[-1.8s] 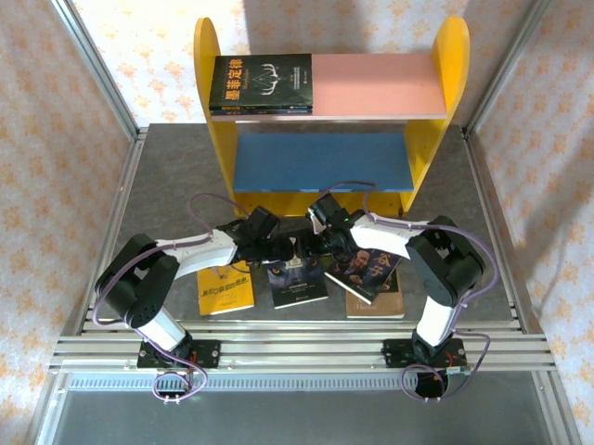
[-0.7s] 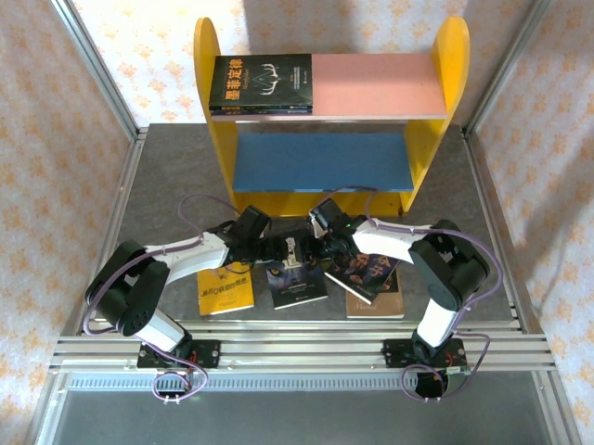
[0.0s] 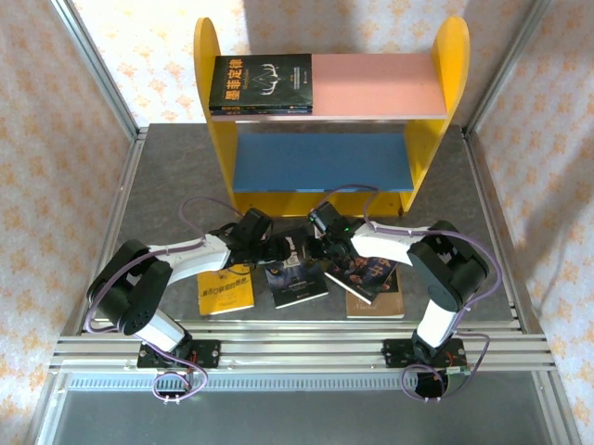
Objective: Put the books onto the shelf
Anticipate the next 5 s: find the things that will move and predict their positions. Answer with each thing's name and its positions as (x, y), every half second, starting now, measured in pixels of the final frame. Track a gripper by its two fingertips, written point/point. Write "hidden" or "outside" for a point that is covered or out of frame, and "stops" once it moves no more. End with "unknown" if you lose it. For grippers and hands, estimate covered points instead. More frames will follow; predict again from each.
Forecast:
black book with wolf cover: (292, 266) (288, 261) (275, 266) (262, 271) (259, 273) (259, 273) (259, 272) (262, 271) (263, 272) (264, 271) (263, 262)
robot's left gripper: (264, 256)/(286, 252) (262, 242)/(285, 237) (233, 254)/(259, 248) (212, 265)/(240, 259) (220, 274)/(247, 268) (228, 269)/(254, 262) (233, 267)/(257, 259) (244, 259)/(265, 250) (240, 263)/(259, 256) (241, 262)/(251, 259) (248, 249)/(251, 248)
robot's right gripper: (309, 253)/(313, 252) (301, 250)/(304, 250) (275, 256)/(280, 256) (268, 257)/(280, 256) (273, 257)/(278, 257) (273, 257)/(278, 257) (273, 257)/(278, 257) (274, 257)/(278, 256) (269, 257)/(280, 256) (266, 257)/(280, 255) (290, 245)/(308, 243)

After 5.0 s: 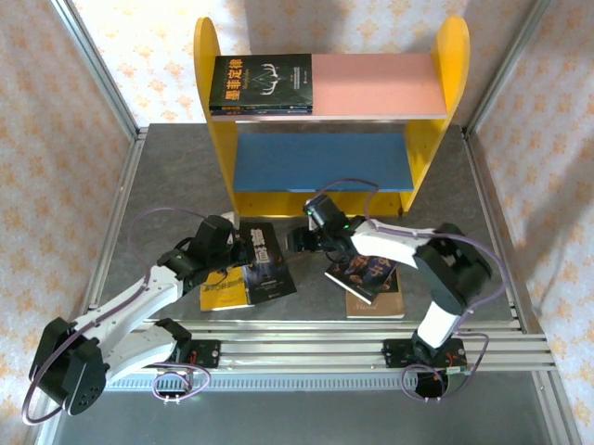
black book with wolf cover: (263, 262) (265, 221) (286, 128) (297, 67) (308, 28) (313, 26) (315, 24) (310, 27) (300, 44) (290, 57) (280, 67)
robot's left gripper: (248, 249)/(252, 248) (254, 207)/(258, 207) (271, 118)/(274, 119) (274, 35)/(277, 34) (283, 16)/(286, 14) (290, 19)/(292, 17) (290, 26)/(292, 24) (280, 38)/(290, 28) (226, 56)/(249, 42) (219, 46)/(252, 36) (239, 63)/(273, 60)
robot's right gripper: (291, 244)/(309, 243) (323, 208)/(349, 206) (364, 149)/(393, 150) (358, 89)/(385, 95) (341, 62)/(359, 78) (341, 52)/(351, 70) (347, 52)/(350, 59) (345, 50)/(346, 52) (333, 58)/(334, 59) (322, 73)/(324, 74) (316, 73)/(318, 75)

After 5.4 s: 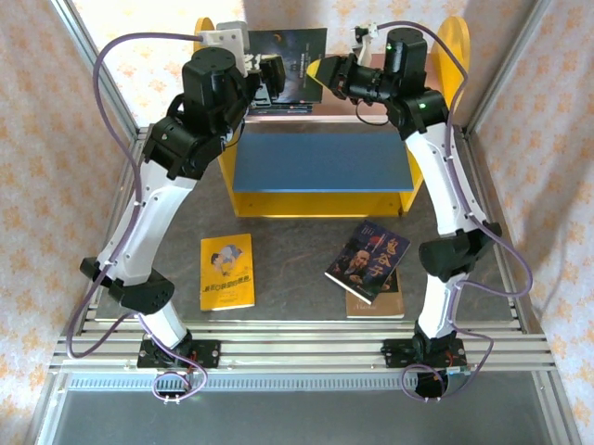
black book with wolf cover: (274, 67) (265, 66) (264, 70) (263, 72) (263, 75) stops
robot's left gripper: (237, 63)/(271, 60) (240, 69)/(273, 68) (239, 69)/(272, 68) (238, 70)/(272, 69) (234, 74)/(268, 73) stops
robot's right gripper: (309, 72)/(311, 74) (300, 71)/(302, 73) (299, 75)/(300, 77) (298, 74)/(301, 77) (301, 67)/(309, 74) (307, 74)/(318, 81) (307, 80)/(315, 84) (311, 86)/(316, 89) (309, 87)/(313, 88) stops

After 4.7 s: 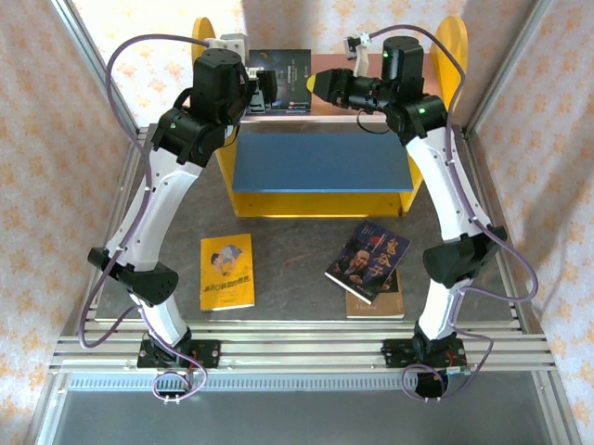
robot's left gripper: (232, 78)/(264, 76) (231, 77)/(264, 75) (231, 76)/(263, 74) (231, 71)/(264, 69) (183, 92)/(219, 88) (217, 106)/(251, 106) (220, 107)/(253, 107) (220, 107)/(253, 108) (220, 107)/(253, 108) (220, 107)/(253, 108) (202, 115)/(237, 115)
robot's right gripper: (306, 85)/(310, 86) (303, 86)/(310, 88) (300, 87)/(312, 89) (304, 89)/(321, 91) (314, 99)/(333, 101) (301, 101)/(317, 102) (297, 99)/(313, 99) (296, 99)/(312, 101) (295, 98)/(311, 99) (295, 98)/(311, 99) (297, 100)/(315, 99)

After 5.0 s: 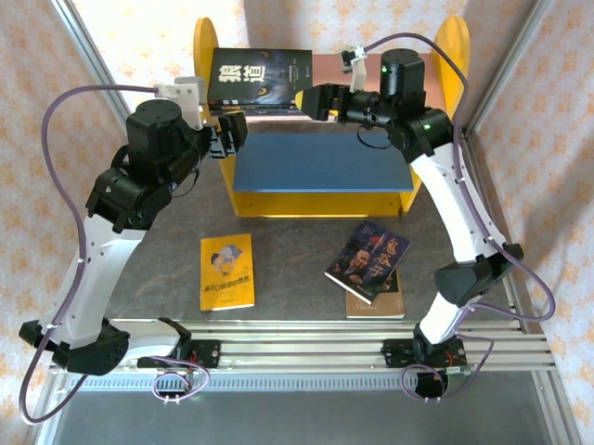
dark blue book with portrait: (368, 261) (368, 261) (368, 261) (368, 261) (368, 261) (368, 261) (368, 261) (363, 258) (365, 258) (358, 250) (352, 243)
robot's left gripper: (202, 115)/(237, 115) (197, 164)/(230, 163) (239, 222)/(264, 221) (268, 232)/(292, 231) (291, 239)/(313, 240) (299, 241)/(320, 242) (301, 243)/(322, 245) (302, 242)/(323, 244) (306, 240)/(326, 242) (311, 238)/(332, 241) (320, 233)/(338, 233)
robot's right gripper: (297, 100)/(315, 99) (333, 153)/(356, 148) (362, 229)/(387, 233) (370, 236)/(395, 246) (385, 247)/(410, 261) (392, 245)/(411, 263) (388, 242)/(403, 258) (390, 242)/(396, 248) (394, 239)/(397, 241) (392, 232)/(394, 234) (372, 212)/(374, 213)

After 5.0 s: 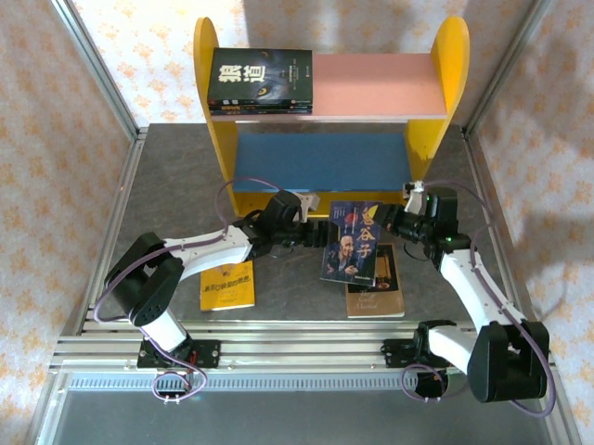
dark blue book with portrait: (352, 243) (345, 234) (340, 231) (333, 231) (331, 229) (332, 223) (318, 205) (304, 179) (297, 170) (296, 173) (295, 176)
robot's left gripper: (320, 233)/(338, 233) (319, 232)/(337, 232) (317, 230)/(335, 230) (311, 225)/(329, 225) (311, 230)/(326, 229) (316, 225)/(318, 225) (308, 210)/(310, 210) (292, 186)/(294, 186) (290, 177)/(292, 176) (281, 174)/(283, 174) (283, 190)/(284, 189)
robot's right gripper: (372, 212)/(373, 213) (363, 202)/(364, 203) (357, 199)/(358, 200) (353, 198)/(354, 199) (345, 195)/(346, 195) (346, 190)/(349, 193) (346, 188)/(353, 196) (343, 189)/(352, 203) (336, 188)/(347, 202) (353, 186)/(365, 202) (350, 191)/(363, 206)

